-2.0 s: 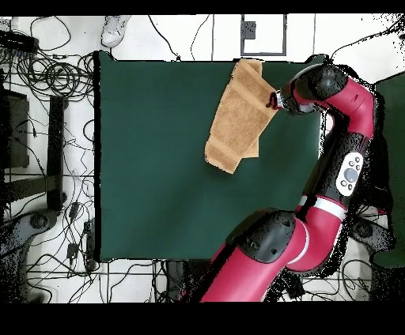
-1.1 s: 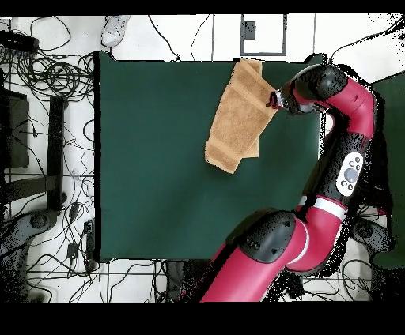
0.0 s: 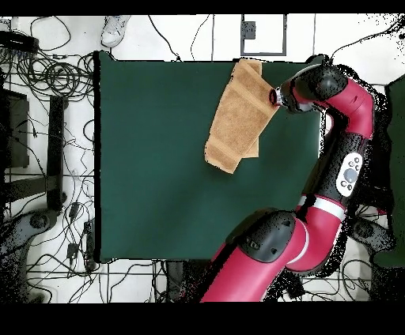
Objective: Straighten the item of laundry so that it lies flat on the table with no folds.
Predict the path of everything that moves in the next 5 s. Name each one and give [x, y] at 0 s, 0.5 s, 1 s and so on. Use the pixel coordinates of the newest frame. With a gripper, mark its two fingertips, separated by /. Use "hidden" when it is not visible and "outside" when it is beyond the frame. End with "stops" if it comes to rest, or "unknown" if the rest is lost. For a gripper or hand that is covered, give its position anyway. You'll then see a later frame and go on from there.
gripper: [274, 102]/[274, 102] [271, 99]/[275, 98] [267, 99]/[278, 98] [267, 99]/[278, 97] [271, 95]/[282, 93] [277, 89]/[288, 88] [272, 92]/[283, 91] [262, 95]/[273, 94] [261, 95]/[272, 94] [261, 95]/[272, 94] [265, 95]/[266, 95]

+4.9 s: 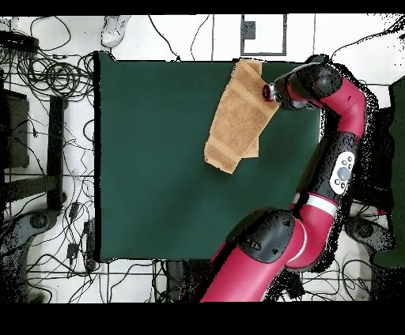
gripper: [265, 95]/[266, 95] [265, 95]/[265, 95] [263, 95]/[266, 95] [257, 94]/[268, 93] [257, 94]/[268, 93] [260, 94]/[271, 92] [276, 89]/[287, 87] [286, 86]/[298, 85] [281, 90]/[293, 89] [277, 94]/[287, 93] [272, 97]/[282, 96]

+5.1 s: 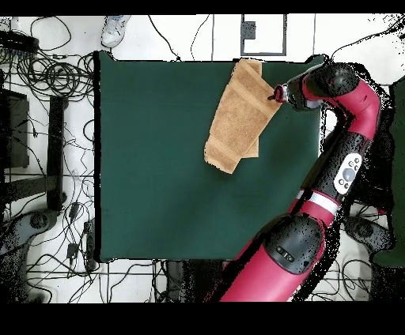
tan towel: [240, 117] [240, 117] [240, 117] [240, 117] [238, 116] [236, 114] stops
gripper: [271, 98]/[281, 97] [267, 101]/[277, 101] [266, 101]/[273, 101] [267, 101]/[267, 101] [261, 99]/[261, 99] [251, 86]/[252, 86] [246, 85]/[246, 84] [246, 86]/[246, 86] [241, 86]/[242, 86] [237, 90]/[237, 90] [237, 92]/[237, 92]

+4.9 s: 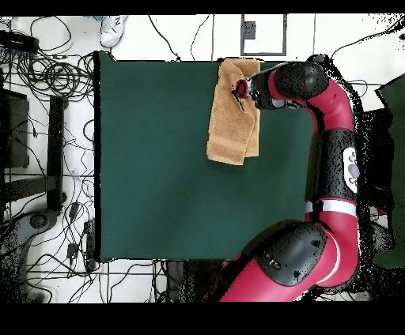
gripper: [237, 92]/[237, 92] [235, 92]/[235, 92] [232, 91]/[232, 91] [230, 90]/[230, 90] [223, 91]/[223, 91] [217, 89]/[217, 89] [213, 85]/[214, 86] [210, 86]/[210, 86] [208, 89]/[208, 90] [205, 91]/[206, 91] [201, 92]/[201, 92]

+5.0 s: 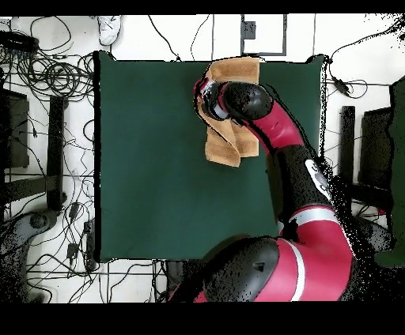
tan towel: [229, 111] [229, 111] [229, 111] [225, 109] [214, 107] [209, 105] stops
gripper: [201, 92]/[201, 92] [203, 90]/[203, 90] [202, 89]/[203, 90] [199, 86]/[199, 86] [183, 70]/[183, 71] [179, 67]/[180, 67] [178, 63]/[182, 68] [176, 59]/[185, 69] [178, 57]/[186, 68] [186, 67]/[196, 76] [201, 93]/[213, 99]

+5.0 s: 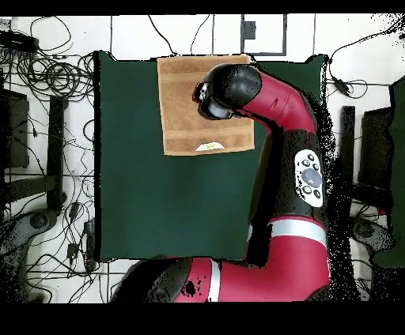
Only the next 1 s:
gripper: [204, 98]/[217, 103] [221, 101]/[235, 106] [232, 88]/[247, 93]

